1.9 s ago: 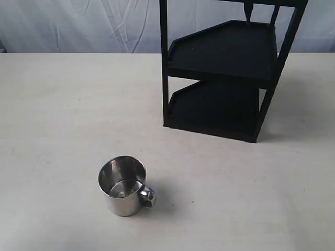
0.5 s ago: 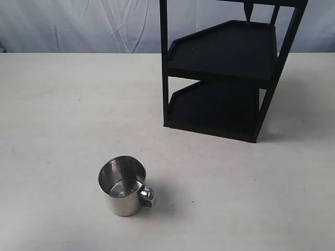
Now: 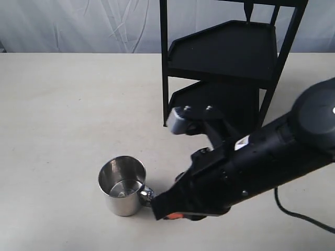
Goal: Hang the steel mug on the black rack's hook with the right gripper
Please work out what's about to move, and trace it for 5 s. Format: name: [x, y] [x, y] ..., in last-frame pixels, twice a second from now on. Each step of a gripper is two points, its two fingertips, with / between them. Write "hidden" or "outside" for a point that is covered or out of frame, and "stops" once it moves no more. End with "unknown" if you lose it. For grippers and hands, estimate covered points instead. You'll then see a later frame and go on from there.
steel mug: [125, 186] [125, 186] [126, 185] [126, 185] hidden [128, 185] [117, 183] [151, 159] [197, 107] [215, 67] [213, 50]
robot's right gripper: [163, 211]/[163, 211] [147, 219]/[147, 219] [152, 186]/[152, 186] [146, 210]/[147, 210] [76, 229]/[94, 192] [90, 205]/[108, 176] [91, 193]/[93, 191] [150, 196]/[151, 192] [208, 97]/[211, 95] [200, 87]/[203, 84] [194, 64]/[196, 60]

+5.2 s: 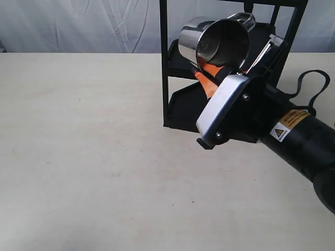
steel mug: [215, 44] [221, 47] [222, 49] [230, 46] [238, 43] [245, 46] [253, 50] [258, 53] [260, 54] [262, 56] [263, 56]
black rack: [225, 68] [226, 67] [226, 67] [233, 68] [239, 68] stops
robot's right gripper: [196, 67]/[198, 64] [204, 70]/[206, 67] [207, 75]/[209, 72] [221, 71]/[223, 68] [220, 71]/[223, 68] [220, 72]/[224, 68] [212, 92]/[237, 66] [225, 76]/[256, 53] [243, 79]/[277, 62] [252, 78]/[287, 65] [265, 132]/[265, 131]

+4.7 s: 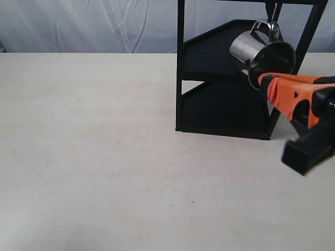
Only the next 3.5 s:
robot's right gripper: [262, 85]/[264, 84] [275, 135]/[275, 135] outside outside stops

